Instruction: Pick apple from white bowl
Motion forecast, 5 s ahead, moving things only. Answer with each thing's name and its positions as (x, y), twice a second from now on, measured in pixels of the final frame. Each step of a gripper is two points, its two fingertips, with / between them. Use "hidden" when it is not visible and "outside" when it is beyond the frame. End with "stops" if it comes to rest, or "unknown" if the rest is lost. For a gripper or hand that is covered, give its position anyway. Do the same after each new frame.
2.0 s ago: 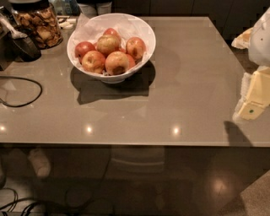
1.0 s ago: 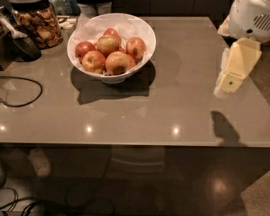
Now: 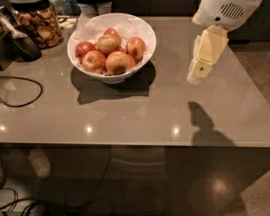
robot gripper: (193, 81)/(194, 21) (178, 78)/(178, 18) (175, 77)/(176, 19) (167, 76)/(167, 24) (160, 74)/(162, 30) (154, 72)/(156, 27) (148, 70)/(149, 24) (135, 63)/(133, 18) (125, 61)/(122, 20) (124, 65)/(121, 25) (125, 68)/(122, 30)

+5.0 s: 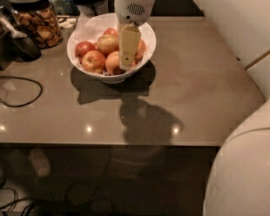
robot gripper: (125, 68)/(122, 30) (123, 71)/(121, 34) (123, 73)/(120, 37) (122, 74)/(119, 38) (121, 76)/(118, 40) (121, 77)/(117, 41) (120, 78)/(116, 42) (121, 77)/(117, 42) (122, 78)/(118, 44) (122, 79)/(118, 46) (120, 78)/(118, 49)

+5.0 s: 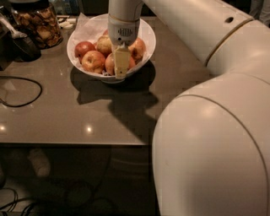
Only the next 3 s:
red-yellow apple: (117, 63) (117, 64) (117, 64) (119, 62) (119, 59) (120, 55) (121, 51)
robot gripper: (120, 78)/(118, 49) (120, 76)/(118, 52) (120, 75)/(118, 54) (121, 73)/(120, 52) (123, 70)/(121, 49) (124, 67)/(122, 45) (124, 64)/(122, 41)

